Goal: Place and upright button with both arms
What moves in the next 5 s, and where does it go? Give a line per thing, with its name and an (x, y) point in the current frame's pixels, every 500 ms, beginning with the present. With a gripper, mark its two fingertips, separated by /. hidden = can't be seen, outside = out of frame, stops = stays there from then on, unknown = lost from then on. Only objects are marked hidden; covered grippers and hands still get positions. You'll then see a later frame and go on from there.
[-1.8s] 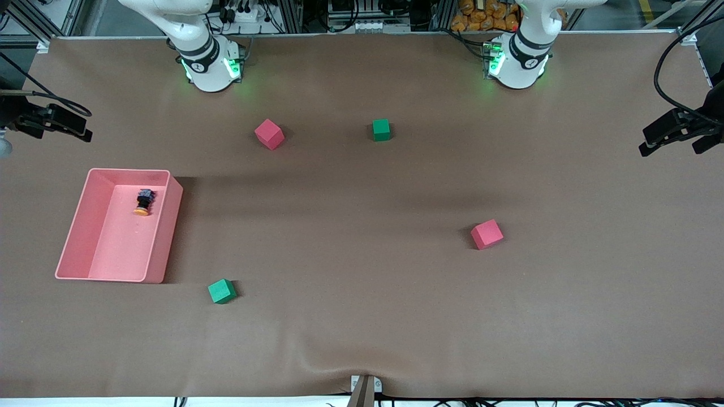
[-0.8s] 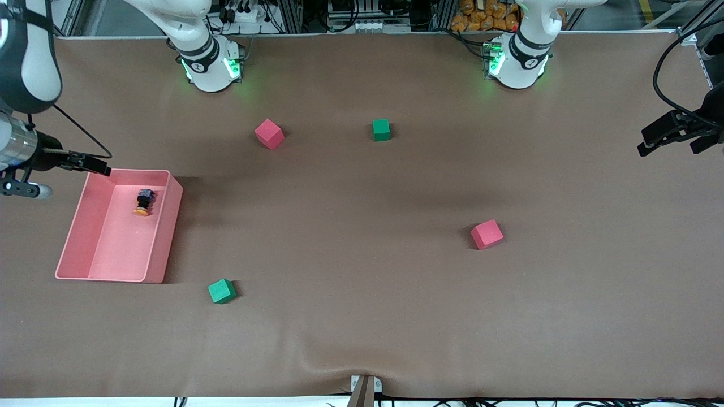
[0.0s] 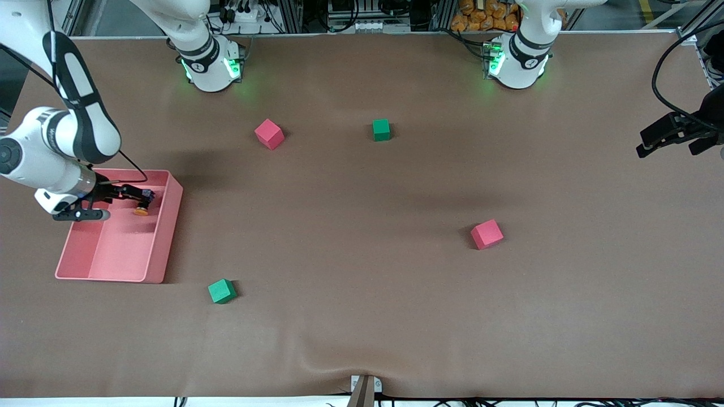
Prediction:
black push button with orange cap: (144, 201) (144, 201) (144, 201) (142, 201) (135, 202) (126, 204) (128, 208) (184, 214) (271, 218) (332, 224) (370, 227)
robot's right gripper: (110, 199)/(139, 198) (123, 202)/(150, 200) (121, 202)/(148, 201) (120, 202)/(147, 201) (131, 203)/(142, 202) (120, 207)/(132, 207) (108, 207)/(121, 205) (175, 220)/(190, 216) (263, 219)/(277, 218) (334, 232)/(347, 235) (366, 228)/(377, 233)

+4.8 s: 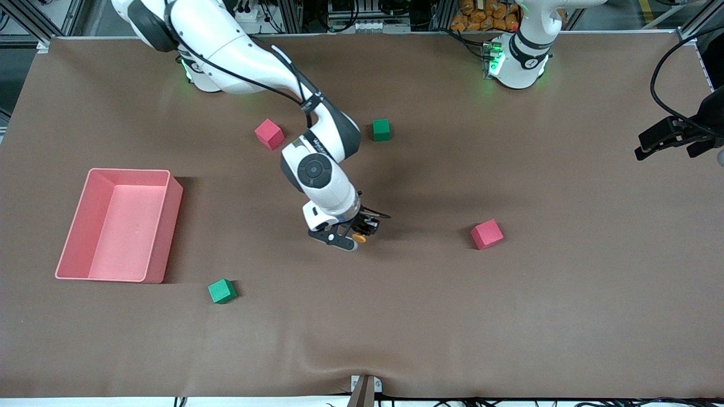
robot's left gripper: (640, 156)/(688, 153) (640, 157)/(688, 153) (639, 157)/(687, 154) (637, 158)/(685, 154) (624, 161)/(671, 159) (558, 174)/(603, 174) (493, 184)/(534, 186) (441, 198)/(479, 200) (395, 211)/(429, 211) (373, 215)/(405, 215) (362, 220)/(393, 219)
robot's right gripper: (356, 229)/(368, 233) (371, 225)/(383, 229) (371, 224)/(384, 225) (361, 226)/(388, 228) (312, 213)/(346, 218) (247, 203)/(284, 210) (174, 191)/(214, 194) (99, 180)/(142, 180) (44, 153)/(90, 150) (36, 141)/(83, 138) (38, 139)/(85, 136)

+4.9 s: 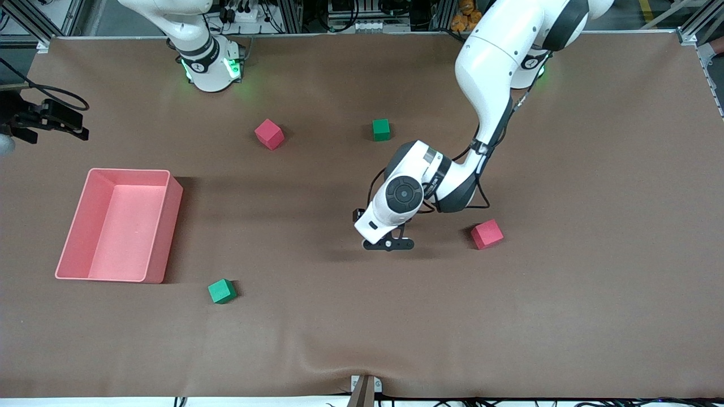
black push button with orange cap: hidden hidden hidden hidden hidden hidden hidden (370, 217) (371, 206) (381, 196) (379, 195)
robot's left gripper: (363, 220)/(393, 220) (362, 219)/(389, 220) (363, 218)/(388, 219) (368, 220)/(390, 221) (371, 220)/(387, 221) (369, 221)/(382, 222) (363, 218)/(377, 218) (357, 213)/(371, 209) (358, 204)/(369, 196) (372, 199)/(381, 189) (372, 203)/(381, 194)

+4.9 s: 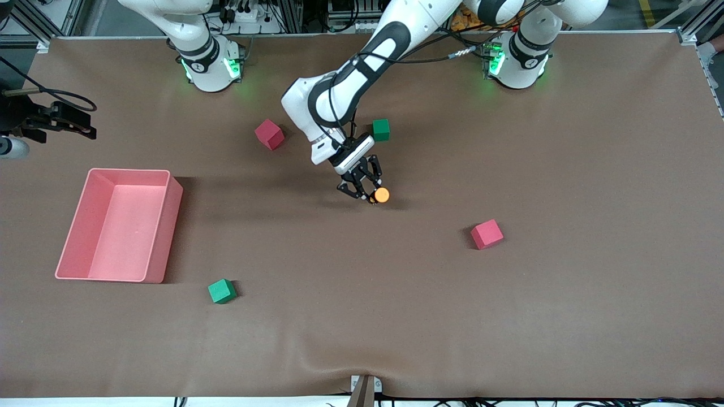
robot's left gripper: (373, 203)/(382, 193) (368, 201)/(378, 193) (371, 200)/(380, 192) (373, 200)/(382, 192) (371, 201)/(382, 193) (361, 201)/(383, 184) (351, 180)/(373, 163) (349, 171)/(374, 151) (375, 210)/(405, 191) (413, 240)/(448, 224) (460, 251)/(500, 240)
robot's right gripper: (47, 138)/(93, 135) (48, 142)/(95, 140) (57, 141)/(103, 141) stops

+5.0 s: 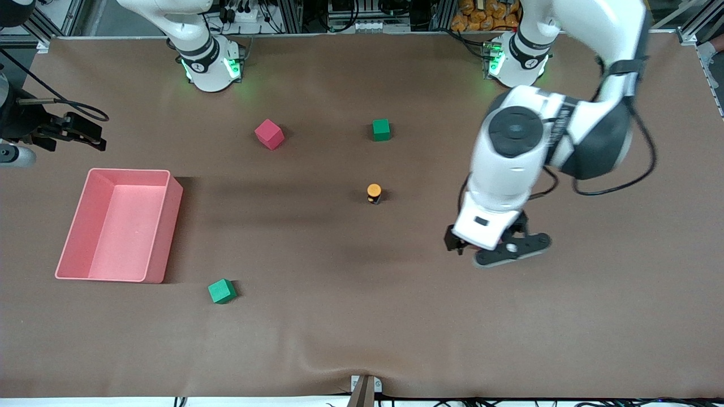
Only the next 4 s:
robot's left gripper: (460, 251)/(500, 240) (518, 228)/(561, 221) (593, 184)/(640, 179) (636, 139)/(681, 133) (647, 135)/(695, 132) (643, 135)/(691, 133) (641, 135)/(689, 133) (635, 137)/(684, 135) (642, 145)/(692, 142)
robot's right gripper: (56, 147)/(102, 146) (56, 147)/(103, 146) (54, 146)/(100, 146) (53, 146)/(99, 146) (51, 146)/(98, 146) (50, 146)/(97, 146) (49, 147)/(96, 147) (48, 148)/(95, 149) (41, 151)/(89, 152)

